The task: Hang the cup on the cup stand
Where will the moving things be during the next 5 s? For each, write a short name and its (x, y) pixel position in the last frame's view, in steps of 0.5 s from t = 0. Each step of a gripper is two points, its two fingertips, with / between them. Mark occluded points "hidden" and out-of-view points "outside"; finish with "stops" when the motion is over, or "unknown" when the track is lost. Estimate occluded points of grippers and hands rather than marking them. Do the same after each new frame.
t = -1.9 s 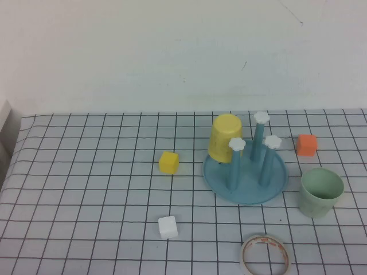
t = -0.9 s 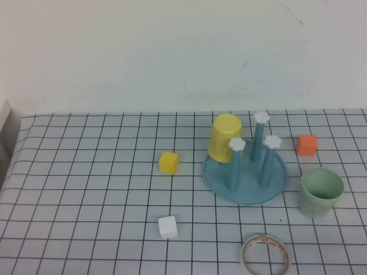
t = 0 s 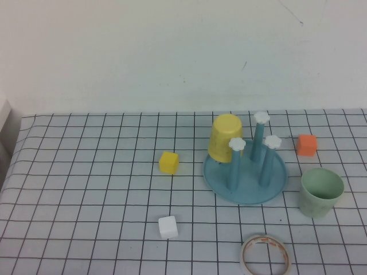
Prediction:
pale green cup: (321, 192) (321, 192) (321, 192) (321, 192) (321, 192) (321, 192) (321, 192) (320, 191) (307, 175) (272, 122) (236, 86)
robot's left gripper: outside outside outside outside outside (18, 244)/(18, 244) (38, 244)/(38, 244) (54, 240)/(54, 240) (111, 156)/(111, 156) (126, 160)/(135, 156) (111, 163)/(113, 118)
robot's right gripper: outside outside outside outside outside outside (348, 161)/outside (313, 182)/(328, 177) (314, 167)/(315, 167) (346, 58)/(347, 57) (244, 81)/(245, 79)

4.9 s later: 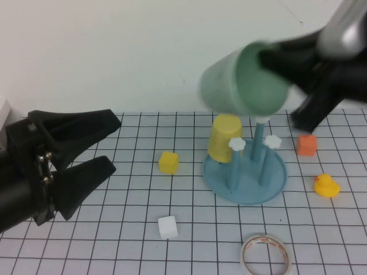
pale green cup: (245, 80) (202, 112) (158, 143) (123, 171) (117, 176) (115, 183) (105, 158) (88, 111) (119, 90) (180, 85) (242, 80)
robot's left gripper: (110, 162)/(115, 120) (116, 168)/(117, 121) (127, 177)/(125, 127) (126, 178)/(125, 128) (118, 169)/(119, 129) (112, 170)/(117, 134) (108, 155)/(120, 129) (87, 69)/(109, 53) (41, 18)/(77, 18) outside/(201, 10) (267, 43)/(288, 60)
robot's right gripper: (264, 59)/(265, 57) (196, 108)/(197, 106) (161, 126)/(162, 123) (128, 140)/(129, 137) (124, 147)/(124, 145) (119, 157)/(119, 151) (125, 167)/(125, 134) (187, 184)/(191, 148) (351, 168)/outside outside outside

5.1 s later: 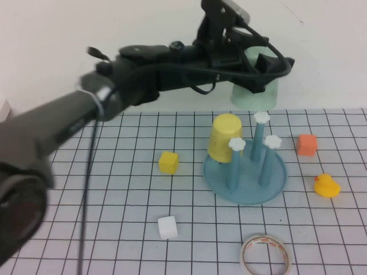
pale green cup: (255, 79) (267, 90) (261, 110) (262, 126) (262, 129) stops
robot's left gripper: (269, 46)/(290, 63) (278, 59)/(299, 74) (267, 81)/(287, 94) (268, 85)/(289, 100) (277, 39)/(293, 48) outside outside outside outside (27, 223)/(27, 223) (38, 252)/(38, 252)
robot's right gripper: outside outside outside outside outside (366, 193)/outside (353, 198)/outside stops

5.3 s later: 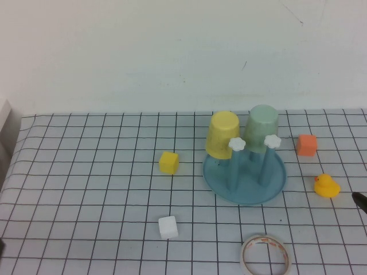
robot's right gripper: (353, 198)/outside (353, 198)/outside (353, 198)/outside (353, 198)/outside (353, 198)/outside (353, 198)/outside outside outside outside outside outside

